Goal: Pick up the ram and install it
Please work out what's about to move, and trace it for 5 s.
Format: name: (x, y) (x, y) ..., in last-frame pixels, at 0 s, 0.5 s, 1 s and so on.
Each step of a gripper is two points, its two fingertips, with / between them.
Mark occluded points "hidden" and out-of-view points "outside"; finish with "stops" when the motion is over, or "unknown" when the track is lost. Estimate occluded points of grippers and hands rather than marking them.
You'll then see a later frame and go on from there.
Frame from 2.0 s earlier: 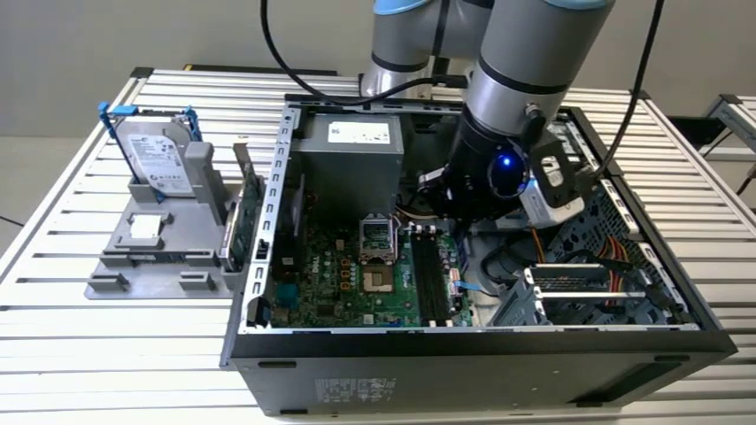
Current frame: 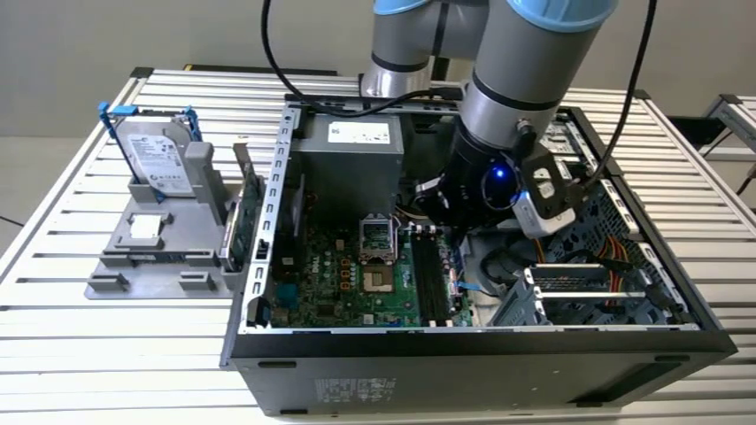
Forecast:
RAM stick: (456, 246) (455, 247) (453, 248) (452, 250) (451, 252) (450, 254) (450, 257) (450, 258) stops
gripper: (453, 240)/(453, 240) (452, 241)/(452, 241) (451, 243)/(451, 243) (450, 244)/(450, 244) (449, 246)/(449, 246) (449, 249)/(449, 249) (448, 251)/(448, 251) (448, 253)/(448, 253) stops

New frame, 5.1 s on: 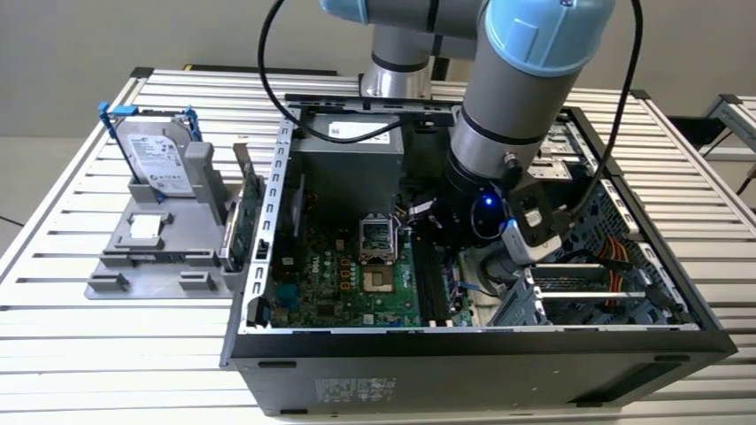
gripper: (447, 258)/(447, 258) (446, 261)/(446, 261) (446, 262)/(446, 262) (446, 264)/(446, 264) (446, 267)/(446, 267) (446, 268)/(446, 268) stops

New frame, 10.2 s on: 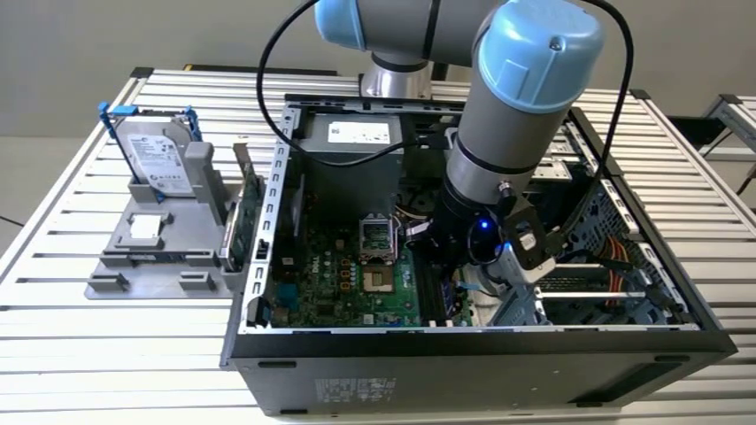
gripper: (444, 275)/(444, 275) (454, 273)/(434, 273) (478, 270)/(413, 269) (478, 270)/(414, 270) (479, 268)/(414, 267) (482, 262)/(416, 261) (485, 256)/(417, 255) (486, 253)/(418, 253) (450, 259)/(450, 259) stops

